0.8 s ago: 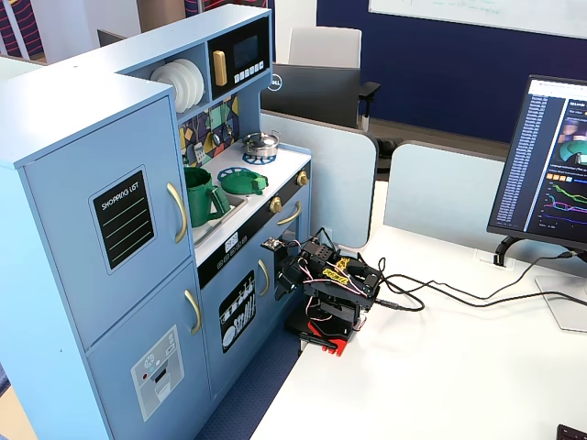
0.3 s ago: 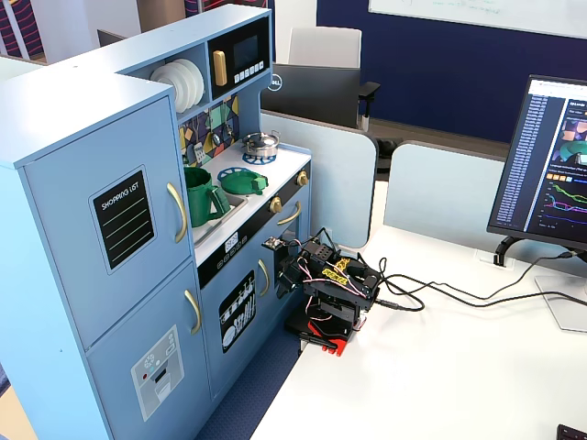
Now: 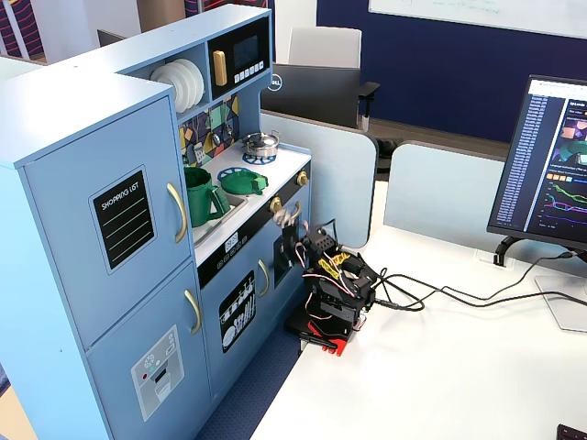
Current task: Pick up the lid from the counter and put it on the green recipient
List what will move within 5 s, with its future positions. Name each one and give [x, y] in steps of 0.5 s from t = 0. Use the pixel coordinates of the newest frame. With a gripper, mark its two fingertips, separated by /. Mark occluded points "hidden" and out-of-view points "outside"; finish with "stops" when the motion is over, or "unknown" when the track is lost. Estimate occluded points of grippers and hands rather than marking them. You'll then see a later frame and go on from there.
green lid: [243, 182] [243, 182] [243, 182] [235, 171] [228, 159] [208, 158] [197, 165] [193, 169] [194, 173] stops
black robot gripper: [276, 269]/[280, 267] [255, 192]/[261, 190] [249, 187]/[265, 181] [243, 175]/[257, 169] [238, 163]/[249, 157] [221, 161]/[230, 154] [208, 167]/[217, 159] [204, 170]/[212, 163] [199, 175]/[212, 165] [211, 188]/[230, 174] [244, 230]/[260, 219]

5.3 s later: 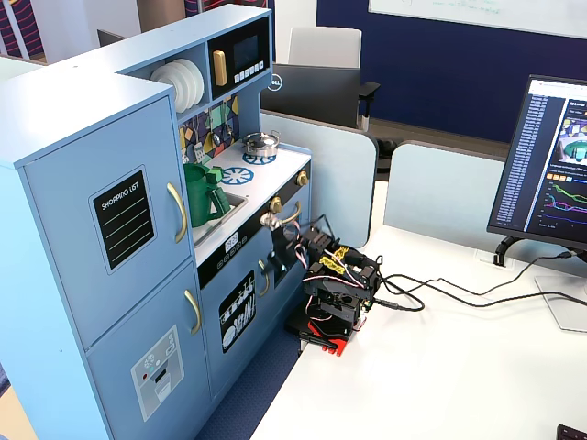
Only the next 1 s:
black robot gripper: [261, 274]/[266, 270] [277, 299]/[280, 296] [277, 299]/[280, 296]

